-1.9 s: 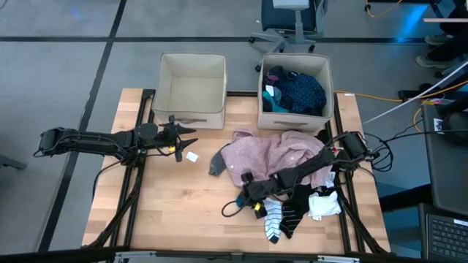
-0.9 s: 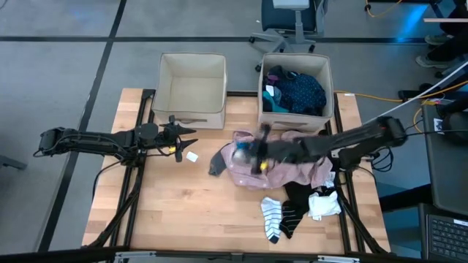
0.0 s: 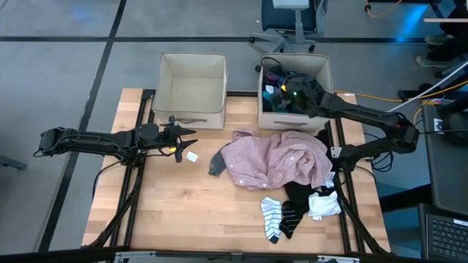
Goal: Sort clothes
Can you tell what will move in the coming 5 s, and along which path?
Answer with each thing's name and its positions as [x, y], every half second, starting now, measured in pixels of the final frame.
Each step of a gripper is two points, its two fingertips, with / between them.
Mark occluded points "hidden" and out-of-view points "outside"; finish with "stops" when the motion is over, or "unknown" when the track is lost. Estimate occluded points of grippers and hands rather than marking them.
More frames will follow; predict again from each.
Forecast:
grey and blue sock: [219, 160] [219, 160] [219, 160] [219, 160] [222, 161] [228, 164] [226, 167] [222, 170] [222, 169] [221, 164] [244, 131]
robot's right gripper: [282, 84]/[285, 83] [270, 112]/[277, 105] [247, 155]/[250, 146] [230, 165]/[233, 156] [217, 162]/[219, 153] [232, 168]/[234, 159] [240, 176]/[242, 167] [218, 177]/[219, 168] [222, 178]/[222, 174] [219, 169]/[219, 169] [226, 142]/[226, 141]

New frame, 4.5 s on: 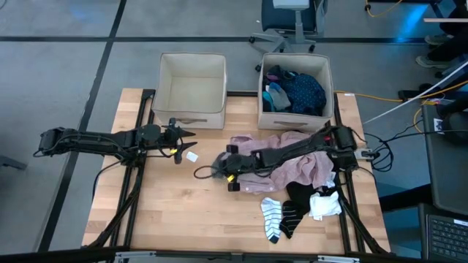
grey and blue sock: [221, 164] [244, 131] [268, 98] [289, 76] [302, 73] stops
robot's right gripper: [219, 169]/[219, 169] [226, 142]/[226, 141] [268, 87]/[269, 86] [300, 68]/[301, 68] [304, 77]/[307, 75] [295, 82]/[307, 75] [275, 136]/[283, 124] [275, 163]/[280, 151] [273, 166]/[276, 153] [279, 164]/[280, 156] [266, 157]/[266, 157]

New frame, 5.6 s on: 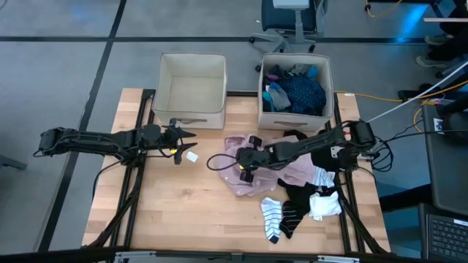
pink buttoned garment: [268, 164] [265, 163] [262, 161] [259, 160] [257, 157] [258, 148] [259, 115] [288, 73] [311, 63] [307, 78] [299, 90]
robot's right gripper: [239, 160]/[240, 156] [243, 161]/[248, 146] [244, 167]/[252, 156] [244, 162]/[245, 161] [240, 156]/[241, 155] [245, 134]/[246, 132] [255, 100]/[257, 99] [297, 41]/[300, 40] [319, 37]/[321, 36] [300, 53]/[302, 51] [288, 83]/[289, 82]

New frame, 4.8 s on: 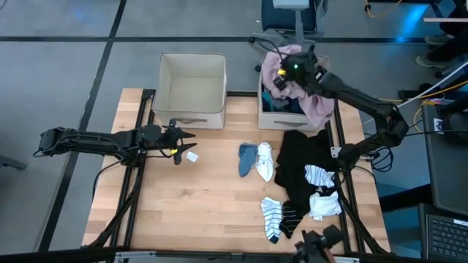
pink buttoned garment: [300, 86] [297, 95] stops
blue sock: [247, 159] [247, 159] [247, 159] [247, 159] [247, 159] [247, 159] [247, 159] [247, 158] [245, 156] [245, 154] [251, 136]
robot's right gripper: [287, 64]/[289, 63] [286, 94]/[288, 93] [282, 94]/[287, 92] [283, 82]/[292, 78] [285, 83]/[294, 76] [265, 131]/[271, 120] [244, 160]/[248, 149] [243, 163]/[246, 153] [244, 159]/[246, 153] [242, 153]/[242, 153] [257, 119]/[257, 119]

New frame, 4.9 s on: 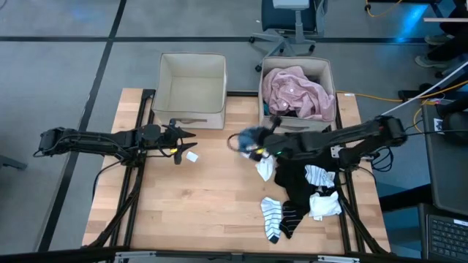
blue sock: [249, 139] [262, 125] [276, 111] [288, 100] stops
white sock with tag: [264, 161] [264, 161] [264, 161] [264, 161] [264, 161] [264, 160] [264, 159] [263, 157] [257, 154] [242, 154] [224, 137]
robot's right gripper: [249, 130]/[249, 130] [297, 86]/[297, 86] [291, 90]/[293, 89] [278, 108]/[288, 100] [261, 159]/[265, 148] [259, 165]/[264, 154] [260, 164]/[264, 157] [263, 160]/[263, 160] [259, 159]/[259, 159] [242, 153]/[242, 153] [228, 137]/[228, 137]

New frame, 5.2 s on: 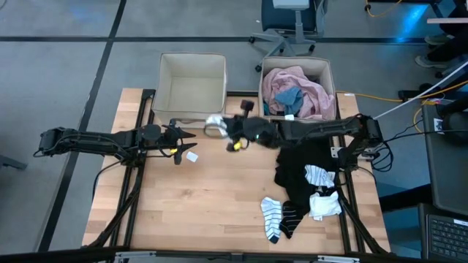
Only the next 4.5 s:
white sock with tag: [216, 126] [213, 93] [205, 97] [211, 108] stops
plain white sock: [324, 205] [324, 205] [324, 205] [324, 205] [324, 205] [324, 205] hidden hidden hidden [266, 179]
robot's right gripper: [223, 119]/[223, 119] [216, 87]/[216, 87] [209, 89]/[210, 88] [214, 97]/[219, 88] [251, 156]/[256, 144] [295, 192]/[303, 183] [321, 205]/[328, 195] [320, 206]/[323, 199] [317, 209]/[317, 208] [279, 185]/[279, 185]

